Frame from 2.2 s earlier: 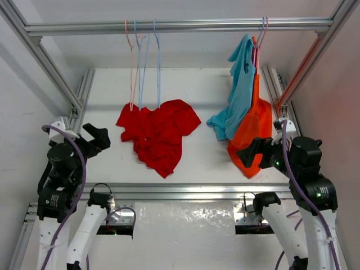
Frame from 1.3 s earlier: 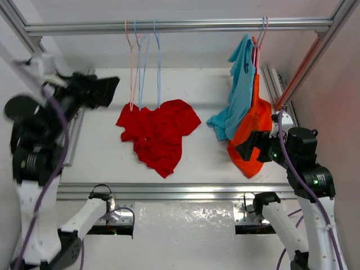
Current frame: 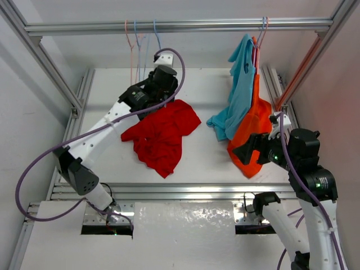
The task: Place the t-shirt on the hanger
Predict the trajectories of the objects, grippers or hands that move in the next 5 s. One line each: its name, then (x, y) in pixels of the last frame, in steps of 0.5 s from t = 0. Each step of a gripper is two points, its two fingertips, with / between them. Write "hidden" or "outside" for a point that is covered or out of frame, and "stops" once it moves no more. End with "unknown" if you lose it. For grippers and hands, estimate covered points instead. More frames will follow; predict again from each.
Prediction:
red t-shirt: (159, 133) (159, 133) (159, 133) (159, 133) (159, 133) (164, 134) (176, 139) (193, 147) (196, 146) (202, 146) (206, 147)
blue wire hanger: (160, 66) (158, 62) (155, 56) (144, 71) (132, 90) (119, 96) (114, 94) (114, 94) (114, 94) (115, 95) (117, 95)
robot's left gripper: (161, 91)/(168, 92) (162, 88)/(162, 88) (146, 88)/(146, 88) (149, 96)/(149, 96) (127, 132)/(127, 132) (118, 135)/(118, 135) stops
robot's right gripper: (234, 150)/(252, 146) (232, 150)/(250, 146) (227, 148)/(241, 142) (219, 135)/(231, 130) (176, 135)/(188, 129) (169, 140)/(175, 137) (212, 135)/(213, 135) (193, 151)/(203, 145) (177, 140)/(179, 138) (209, 108)/(217, 107) (194, 122)/(196, 121)

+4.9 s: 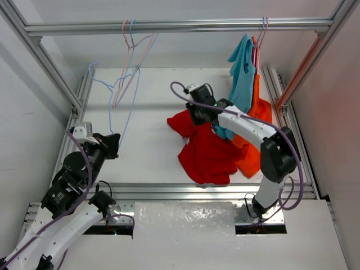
blue wire hanger: (117, 95) (119, 96) (120, 96) (121, 96) (122, 96) (123, 96) (132, 102) (153, 120) (165, 135) (163, 139) (165, 133)
robot's left gripper: (119, 134)/(119, 134) (121, 134)/(121, 134) (121, 134)/(121, 134) (121, 134)/(121, 134) (122, 134)/(122, 134) (123, 134)/(123, 134) (124, 135)/(124, 135) (147, 152)/(147, 152) (154, 164)/(154, 164) (150, 164)/(150, 164) (155, 159)/(155, 159)
robot's right gripper: (195, 120)/(199, 119) (199, 133)/(204, 130) (198, 135)/(203, 133) (198, 134)/(203, 132) (197, 130)/(201, 129) (198, 131)/(200, 130) (202, 131)/(202, 131) (210, 122)/(210, 122) (211, 117)/(211, 117) (209, 113)/(209, 113) (200, 116)/(200, 116)

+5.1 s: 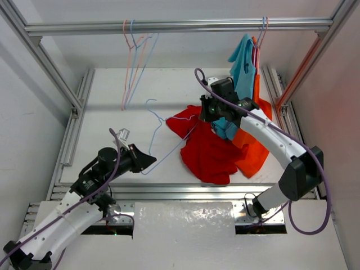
red t-shirt: (206, 145) (206, 145) (206, 145) (206, 145) (205, 145) (204, 144) (203, 139) (199, 134) stops
blue wire hanger: (166, 132) (159, 130) (157, 142) (161, 138) (162, 132) (162, 122) (163, 116) (163, 107) (162, 104) stops
robot's left gripper: (155, 159)/(155, 159) (148, 161)/(148, 161) (145, 170)/(145, 170) (149, 164)/(149, 164) (148, 160)/(148, 160) (154, 152)/(154, 152) (157, 152)/(157, 152) (149, 132)/(149, 132) (157, 142)/(157, 142) (153, 141)/(153, 141) (153, 141)/(153, 141)
robot's right gripper: (201, 117)/(201, 117) (204, 120)/(204, 120) (202, 115)/(202, 115) (197, 116)/(197, 116) (194, 116)/(194, 116) (186, 119)/(186, 119) (183, 95)/(183, 95) (161, 118)/(161, 118) (169, 116)/(172, 115) (186, 110)/(199, 104) (187, 105)/(199, 99)

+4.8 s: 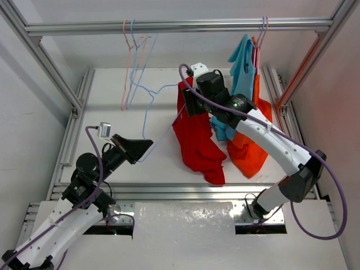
red t-shirt: (197, 133) (199, 134) (199, 134) (198, 132) (186, 124) (182, 132) (180, 132) (181, 135) (188, 139) (196, 146) (197, 142)
blue wire hanger: (159, 105) (163, 108) (163, 108) (166, 102) (163, 97) (167, 105) (163, 109) (164, 111) (173, 119) (181, 126) (182, 112)
robot's left gripper: (153, 141)/(153, 141) (155, 141)/(155, 141) (155, 142)/(155, 142) (158, 138)/(158, 138) (150, 131)/(150, 131) (154, 139)/(154, 139) (151, 146)/(151, 146) (152, 146)/(152, 146) (157, 150)/(157, 150) (142, 129)/(154, 139) (139, 135)/(150, 136)
robot's right gripper: (187, 106)/(199, 100) (185, 100)/(198, 94) (190, 96)/(194, 95) (179, 97)/(179, 97) (165, 103)/(165, 103) (157, 117)/(157, 117) (165, 114)/(168, 110) (177, 108)/(189, 88) (178, 105)/(182, 93) (193, 114)/(193, 114) (200, 98)/(200, 98)

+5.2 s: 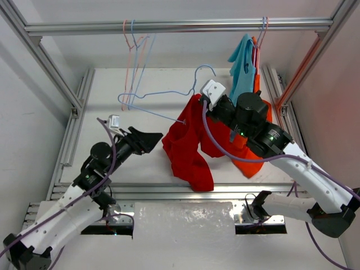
red t-shirt: (197, 140) (195, 141) (193, 139) (179, 135) (174, 135) (175, 136) (173, 139) (173, 143) (170, 143) (166, 144) (155, 143)
blue wire hanger: (182, 105) (177, 106) (185, 111) (192, 110) (189, 108) (181, 106) (174, 109) (169, 115) (165, 113) (160, 111) (148, 108)
robot's left gripper: (152, 134)/(162, 134) (166, 136)/(171, 136) (156, 129)/(156, 129) (118, 98)/(118, 98) (144, 92)/(144, 92) (149, 96)/(149, 96) (159, 105)/(162, 106) (153, 93)/(166, 104) (175, 100)/(175, 100) (164, 96)/(164, 96) (149, 89)/(149, 89)
robot's right gripper: (199, 99)/(199, 99) (193, 102)/(193, 102) (198, 105)/(198, 105) (212, 111)/(212, 111) (203, 95)/(203, 95) (201, 107)/(201, 107) (183, 104)/(183, 104) (179, 114)/(179, 114) (178, 113)/(178, 113) (196, 114)/(196, 113) (212, 109)/(214, 107)

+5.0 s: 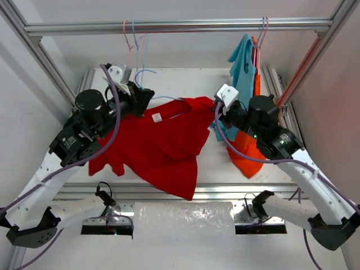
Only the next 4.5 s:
red t-shirt: (156, 143) (156, 141) (167, 131) (180, 117) (181, 118) (182, 116) stops
blue wire hanger: (148, 108) (149, 101) (163, 84) (177, 65) (183, 65) stops
robot's left gripper: (150, 90)/(150, 90) (155, 87)/(155, 87) (165, 55)/(165, 55) (182, 44)/(182, 44) (185, 41)/(185, 41) (188, 42)/(188, 42) (178, 67)/(200, 67) (146, 78)/(171, 76) (96, 124)/(120, 117) (78, 142)/(99, 130)
robot's right gripper: (213, 107)/(213, 107) (209, 102)/(216, 93) (216, 109)/(237, 97) (238, 109)/(263, 99) (238, 117)/(262, 107) (236, 119)/(260, 108) (235, 120)/(259, 110) (232, 125)/(255, 115) (249, 147)/(273, 141) (260, 157)/(284, 154)

